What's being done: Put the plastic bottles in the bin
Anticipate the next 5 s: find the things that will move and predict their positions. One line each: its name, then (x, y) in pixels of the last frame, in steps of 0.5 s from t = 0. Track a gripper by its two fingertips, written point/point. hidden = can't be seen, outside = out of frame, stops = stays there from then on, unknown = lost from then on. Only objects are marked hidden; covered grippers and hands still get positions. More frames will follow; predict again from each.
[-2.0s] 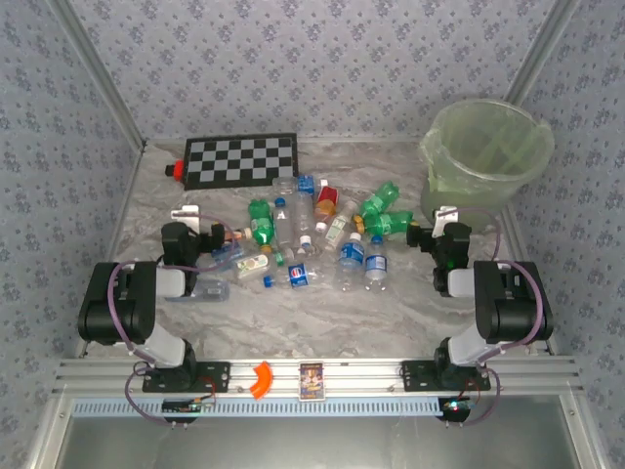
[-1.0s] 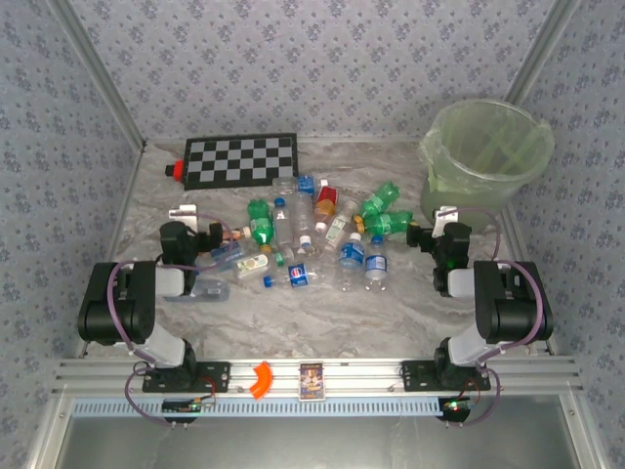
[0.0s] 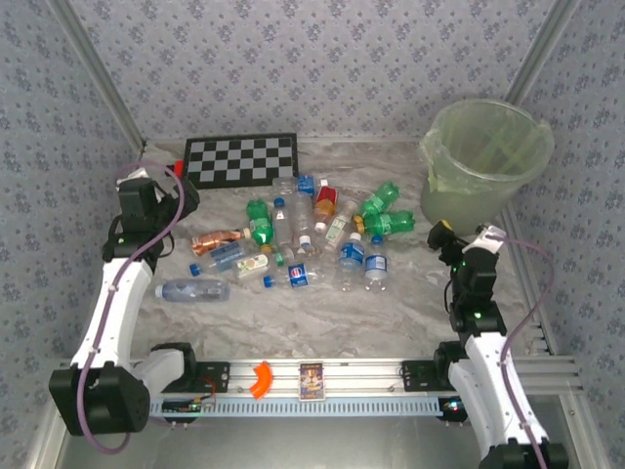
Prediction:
water bottle with blue cap and blue label: (376, 264) (376, 264) (376, 264) (376, 263) (377, 259) (378, 256) (405, 220) (458, 156) (498, 116) (506, 110) (504, 112)
robot's left gripper: (153, 210)/(185, 190) (223, 237)/(256, 227) (233, 249)/(268, 243) (230, 249)/(267, 249) (230, 246)/(266, 247) (232, 247)/(267, 248) (231, 240)/(265, 241) (232, 231)/(265, 231) (223, 236)/(255, 237) (219, 240)/(250, 240) (219, 240)/(251, 240)
robot's right gripper: (444, 223)/(476, 240) (394, 234)/(426, 243) (380, 251)/(412, 258) (373, 260)/(398, 263) (368, 262)/(390, 265) (369, 263)/(385, 265) (386, 229)/(402, 231) (444, 160)/(464, 165) (486, 124)/(505, 133) (492, 118)/(510, 128) (483, 119)/(512, 133)

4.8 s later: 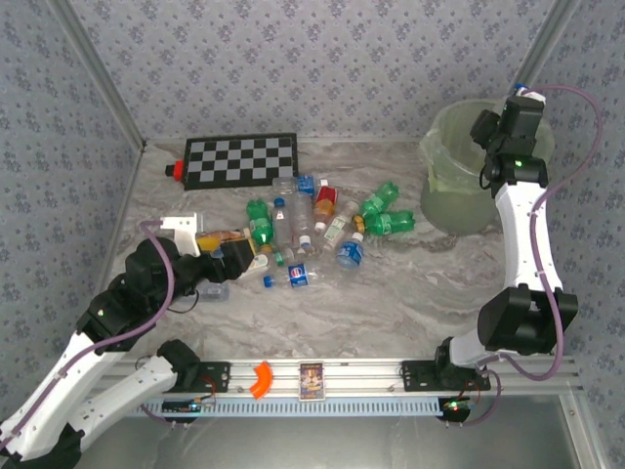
water bottle with white cap and blue label: (347, 260) (347, 260) (347, 260) (347, 260) (347, 260) (347, 260) (349, 260) (355, 249) (366, 221) (377, 193) (431, 160)
robot's left gripper: (219, 240)/(251, 240) (221, 241)/(253, 241) (230, 245)/(262, 245) (244, 253)/(276, 254) (257, 257)/(289, 259) (261, 249)/(292, 252) (261, 249)/(293, 251) (259, 247)/(290, 249) (255, 242)/(287, 244) (233, 226)/(267, 225) (226, 214)/(260, 212)
robot's right gripper: (489, 120)/(509, 130) (471, 116)/(509, 132) (418, 129)/(460, 138) (359, 215)/(396, 216) (352, 242)/(382, 254) (343, 254)/(366, 267) (339, 258)/(359, 270) (346, 254)/(362, 263) (356, 235)/(376, 240) (364, 188)/(388, 188) (388, 145)/(413, 146)

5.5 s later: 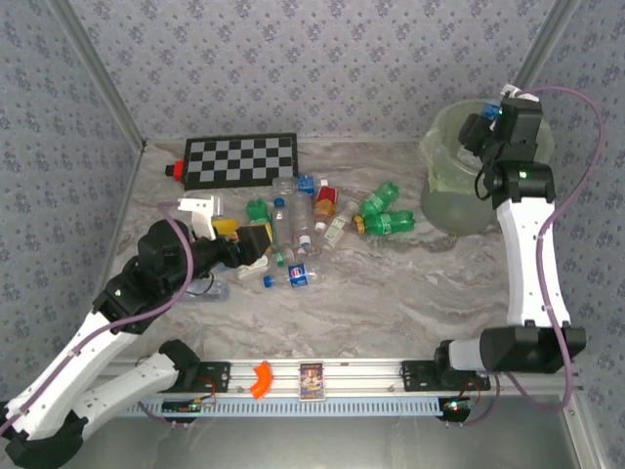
clear bottle with pale green label: (339, 227) (339, 227) (339, 227) (339, 227) (339, 227) (339, 227) (339, 227) (339, 227) (337, 225) (333, 206) (355, 176)
robot's left gripper: (237, 223)/(267, 225) (237, 228)/(265, 234) (235, 232)/(264, 238) (236, 235)/(268, 237) (228, 247)/(263, 247) (215, 267)/(250, 266) (217, 267)/(252, 267) (216, 265)/(250, 265) (217, 265)/(251, 265) (218, 263)/(252, 262) (232, 248)/(264, 249)
robot's right gripper: (475, 124)/(498, 134) (478, 128)/(499, 139) (468, 131)/(502, 149) (444, 132)/(484, 147) (377, 179)/(417, 180) (329, 218)/(366, 213) (330, 222)/(359, 228) (328, 226)/(351, 237) (329, 229)/(348, 238) (325, 215)/(345, 220) (345, 190)/(369, 192)

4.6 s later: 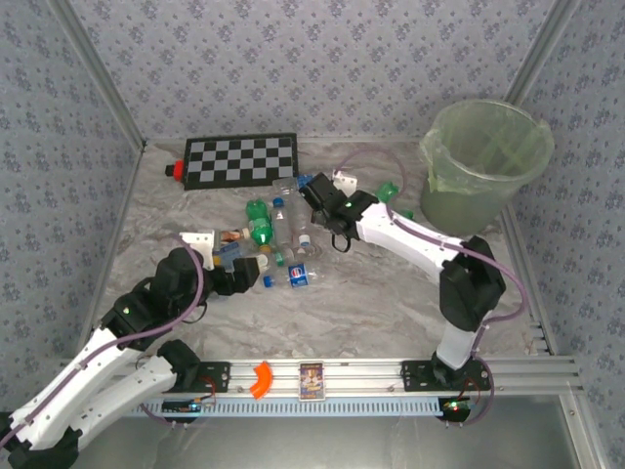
clear bottle with pale green label: (332, 201) (361, 170) (451, 143) (504, 142) (514, 145) hidden hidden hidden hidden hidden hidden
robot's left gripper: (220, 259)/(254, 260) (235, 244)/(267, 246) (240, 238)/(271, 241) (238, 238)/(269, 241) (236, 239)/(267, 242) (233, 240)/(264, 242) (236, 245)/(268, 246) (225, 267)/(257, 259) (183, 294)/(208, 268) (189, 309)/(205, 281) (201, 307)/(212, 279)
robot's right gripper: (326, 211)/(347, 215) (353, 185)/(378, 187) (440, 153)/(462, 164) (496, 136)/(508, 155) (508, 134)/(515, 156) (506, 125)/(519, 162) (480, 125)/(500, 158) (396, 163)/(430, 177) (358, 203)/(392, 202) (357, 222)/(389, 216) (357, 223)/(388, 217)

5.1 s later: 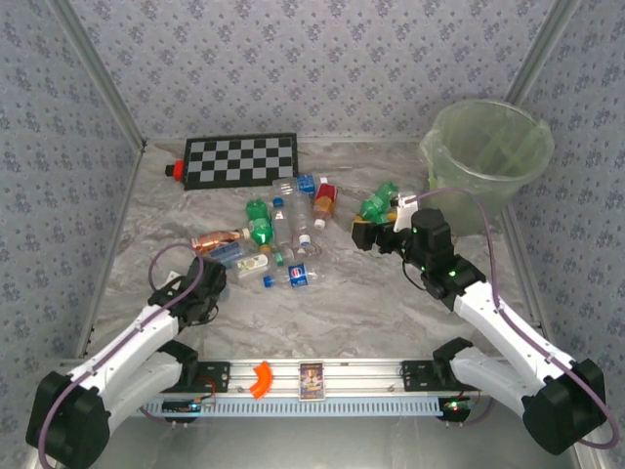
unlabelled bluish bottle with white cap: (193, 290) (192, 285) (188, 268) (184, 252) (228, 225) (276, 230) (282, 233) (294, 226) (320, 209) (433, 148) (498, 132)
robot's left gripper: (202, 305)/(213, 279) (207, 299)/(215, 280) (199, 296)/(206, 280) (196, 274)/(210, 261) (229, 247)/(248, 245) (266, 252)/(285, 260) (271, 256)/(289, 266) (267, 256)/(288, 267) (243, 244)/(277, 260) (227, 248)/(262, 260) (223, 251)/(257, 263)
robot's right gripper: (356, 223)/(387, 217) (353, 224)/(384, 218) (352, 226)/(383, 220) (351, 225)/(380, 220) (343, 205)/(366, 202) (297, 202)/(313, 197) (280, 201)/(293, 197) (280, 201)/(287, 199) (332, 166)/(339, 166) (455, 115)/(466, 118) (529, 99)/(541, 104)

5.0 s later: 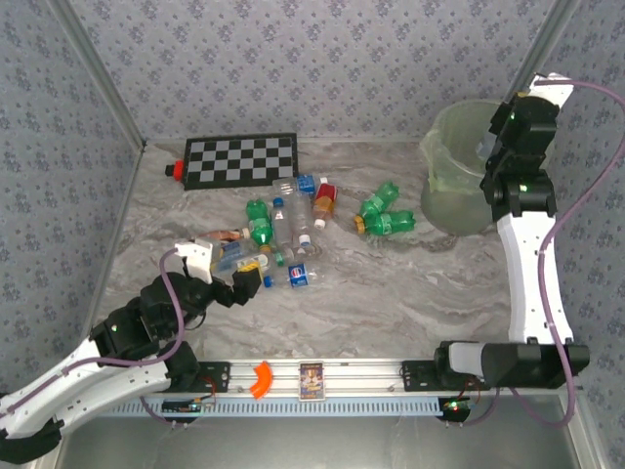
clear bottle with white and yellow label: (257, 264) (257, 264) (257, 264) (257, 264) (257, 264) (257, 264) (258, 266) (261, 268) (268, 273) stops
robot's left gripper: (223, 251)/(257, 263) (220, 253)/(254, 264) (220, 253)/(255, 263) (228, 256)/(265, 261) (223, 259)/(257, 254) (231, 257)/(264, 250) (238, 263)/(269, 256) (248, 274)/(279, 269) (261, 286)/(290, 286) (252, 285)/(279, 289) (258, 281)/(284, 287)
robot's right gripper: (529, 99)/(541, 104) (515, 106)/(545, 117) (482, 112)/(526, 127) (402, 142)/(445, 146) (339, 196)/(376, 188) (314, 228)/(345, 214) (308, 236)/(339, 221) stops

